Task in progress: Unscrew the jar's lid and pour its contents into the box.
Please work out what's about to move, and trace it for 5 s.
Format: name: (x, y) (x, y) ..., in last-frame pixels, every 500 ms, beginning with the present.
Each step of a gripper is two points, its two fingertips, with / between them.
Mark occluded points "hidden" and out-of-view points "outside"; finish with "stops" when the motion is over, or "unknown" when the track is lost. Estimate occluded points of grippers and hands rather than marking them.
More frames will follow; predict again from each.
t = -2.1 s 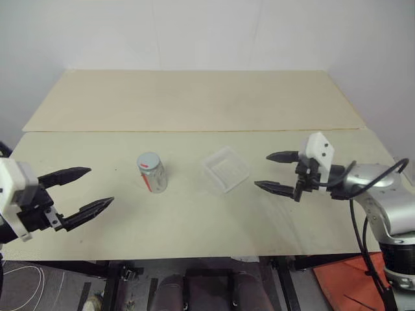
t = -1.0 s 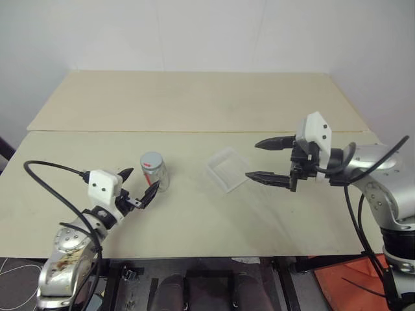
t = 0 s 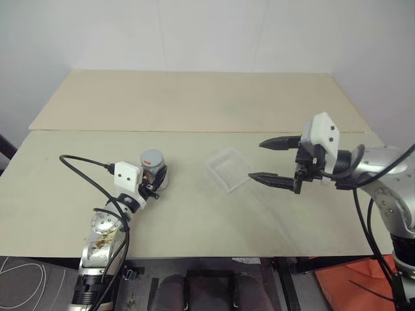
silver jar with red stripe: (156, 172) (172, 162) (181, 155) (186, 157) (184, 158) (181, 158) (179, 158) (177, 155) (176, 153) (178, 155) (187, 151)
grey lid with red mark: (152, 159) (169, 144) (179, 137) (184, 138) (182, 139) (178, 139) (176, 139) (175, 137) (173, 135) (174, 137) (184, 132)
left gripper: (148, 161)/(167, 166) (171, 150)/(187, 162) (182, 145)/(196, 159) (188, 146)/(201, 162) (187, 148)/(199, 165) (184, 147)/(195, 165) (182, 147)/(194, 165) (181, 145)/(192, 162) (179, 143)/(190, 160) (181, 144)/(193, 163) (189, 141)/(200, 158)
right gripper: (259, 145)/(248, 175) (201, 115)/(190, 148) (180, 119)/(170, 147) (174, 125)/(167, 146) (180, 125)/(177, 151) (195, 123)/(192, 155) (195, 118)/(189, 153) (191, 118)/(183, 151) (187, 117)/(177, 148) (218, 110)/(206, 135) (180, 109)/(168, 141)

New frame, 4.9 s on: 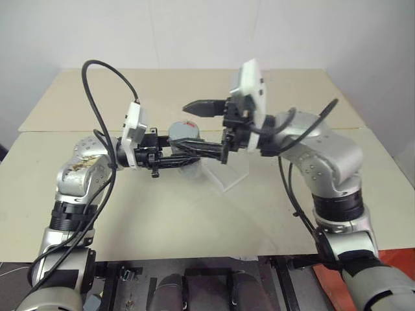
silver jar with red stripe: (187, 152) (186, 151) (184, 150) (184, 150) (183, 150) (185, 150) (185, 150) (184, 151) (171, 143) (180, 141) (185, 133)
grey lid with red mark: (184, 132) (184, 132) (182, 131) (181, 131) (180, 131) (182, 131) (182, 130) (197, 91) (278, 145) (263, 167) (262, 168)
left gripper: (189, 141)/(200, 158) (188, 141)/(200, 158) (185, 139)/(198, 157) (185, 139)/(198, 157) (185, 139)/(197, 157) (186, 139)/(198, 157) (186, 139)/(198, 157) (185, 141)/(197, 159) (172, 132)/(186, 148) (180, 130)/(194, 146) (185, 121)/(198, 138)
right gripper: (182, 109)/(170, 142) (174, 110)/(160, 140) (187, 111)/(172, 142) (190, 108)/(176, 139) (193, 104)/(180, 136) (179, 111)/(165, 141) (176, 117)/(167, 141) (193, 79)/(180, 95) (273, 140)/(263, 145) (261, 162)/(254, 166) (284, 149)/(263, 159)

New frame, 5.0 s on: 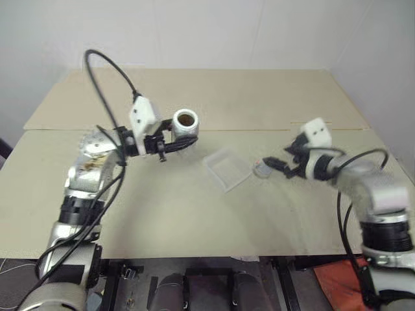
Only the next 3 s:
silver jar with red stripe: (185, 133) (221, 117) (235, 122) (221, 114) (181, 138) (177, 149) (176, 152)
left gripper: (185, 121)/(198, 138) (225, 117)/(235, 117) (238, 125)/(248, 125) (224, 114)/(235, 113) (176, 131)/(193, 137) (167, 140)/(189, 149) (165, 143)/(191, 157)
right gripper: (284, 149)/(263, 159) (257, 150)/(246, 167) (259, 149)/(246, 166) (260, 148)/(247, 166) (265, 141)/(251, 160) (267, 143)/(253, 164) (267, 143)/(253, 165)

